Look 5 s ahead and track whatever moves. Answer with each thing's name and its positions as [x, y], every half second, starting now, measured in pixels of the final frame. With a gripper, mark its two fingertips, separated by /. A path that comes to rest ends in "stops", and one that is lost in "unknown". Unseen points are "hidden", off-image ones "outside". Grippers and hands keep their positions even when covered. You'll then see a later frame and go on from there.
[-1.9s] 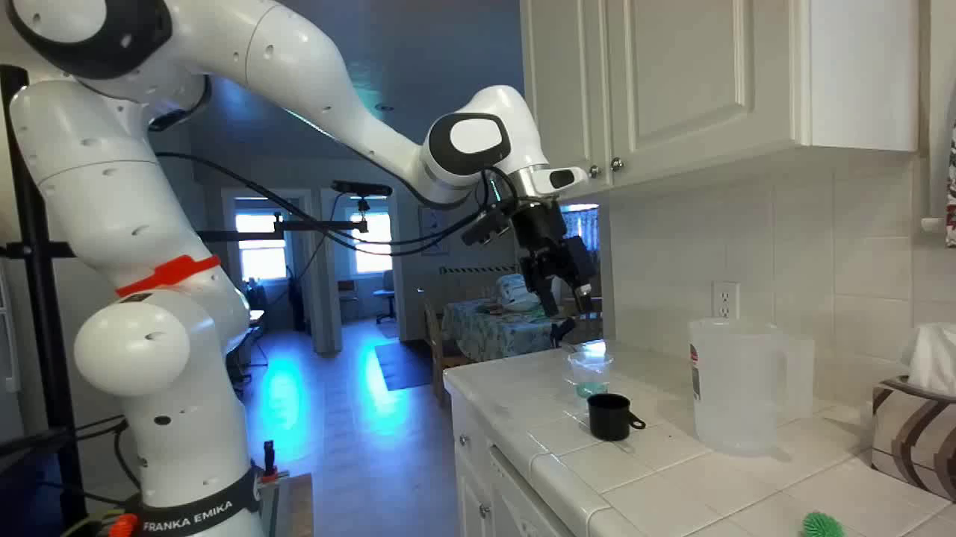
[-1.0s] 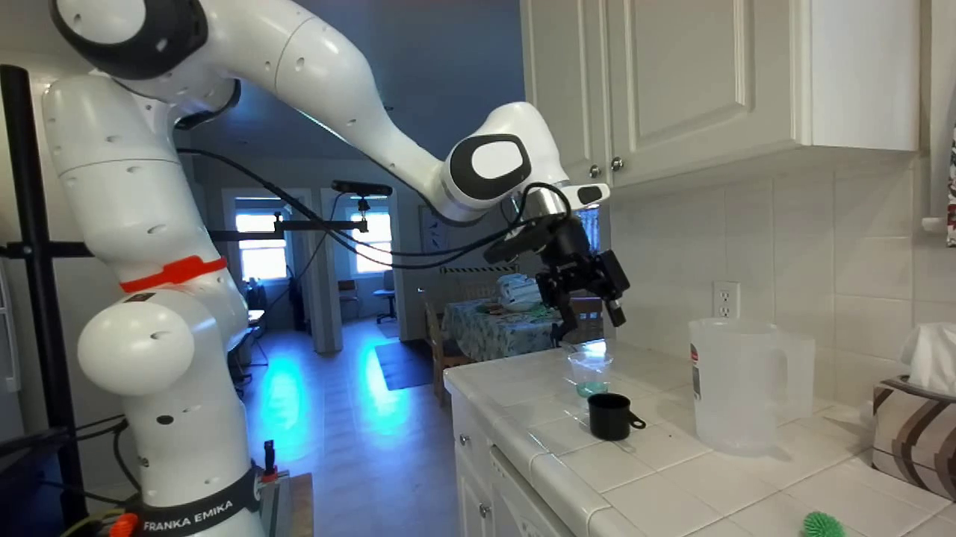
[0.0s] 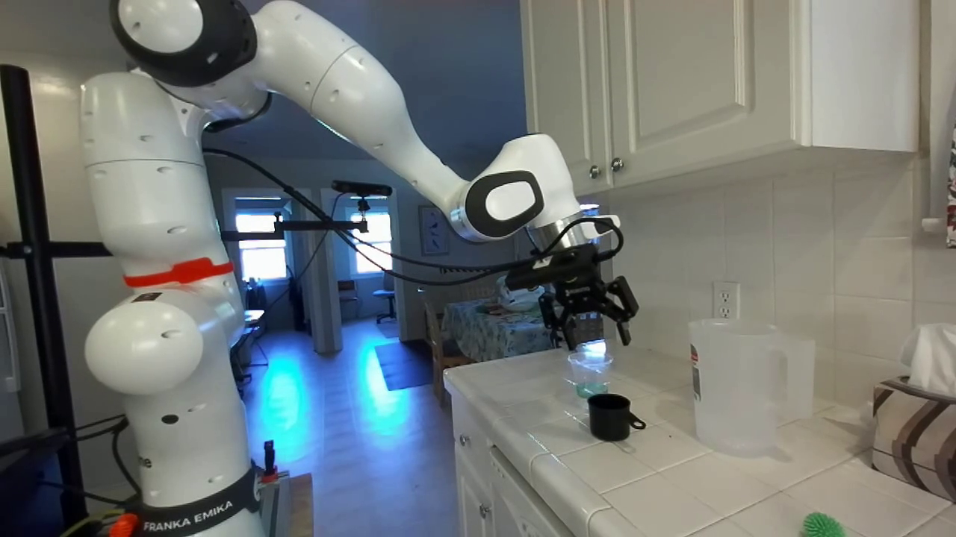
gripper: [627, 343]/[576, 349] [627, 343]/[576, 349] [641, 331]/[590, 344] [629, 346]/[578, 358] [652, 372]/[597, 384] [645, 383]/[596, 396] [651, 400]/[603, 414] [651, 405]/[605, 419] [643, 414]/[613, 423] [638, 418]/[626, 421] [646, 409]/[634, 413]

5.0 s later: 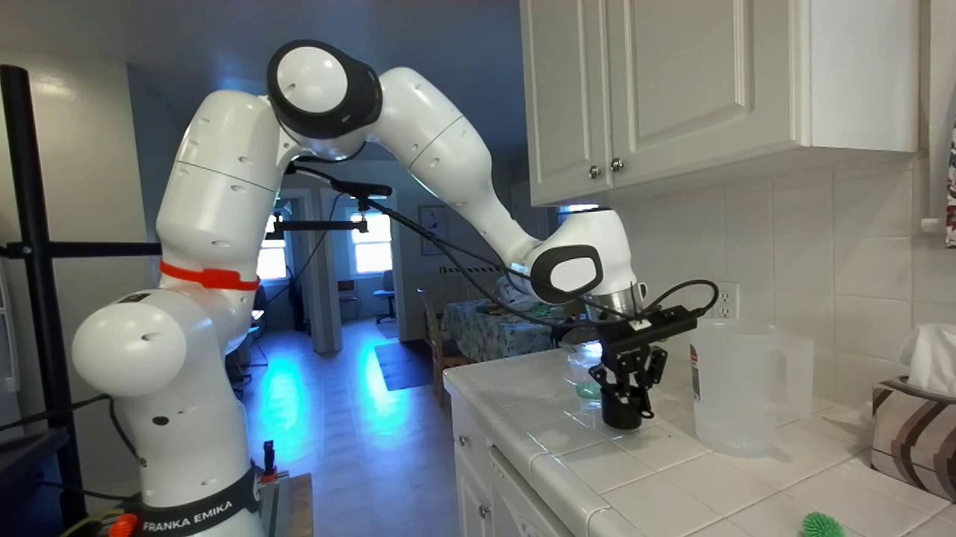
small black cup with handle: [623, 406] [635, 381] [636, 358] [633, 342] [632, 339] [630, 335] [630, 330] [631, 325] [627, 319] [624, 316] [619, 318]
gripper: [646, 409]/[634, 413] [660, 379]/[648, 385] [663, 351]/[652, 357] [657, 332]/[648, 339] [656, 329]/[647, 336] [652, 325]/[643, 333] [656, 315]/[648, 323] [653, 309]/[647, 317] [646, 299]/[641, 308] [642, 294]/[639, 303] [637, 294]/[634, 303]

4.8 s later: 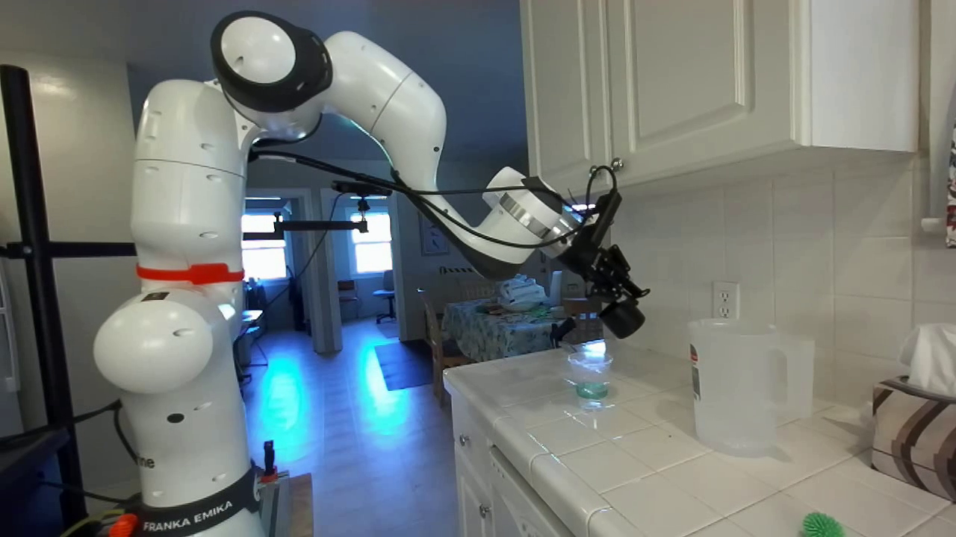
gripper: [638, 294]/[635, 303] [634, 296]/[631, 304] [626, 304]/[623, 312] [622, 303]/[619, 312] [621, 303]/[619, 312] [622, 300]/[621, 308] [619, 296]/[618, 304] stops

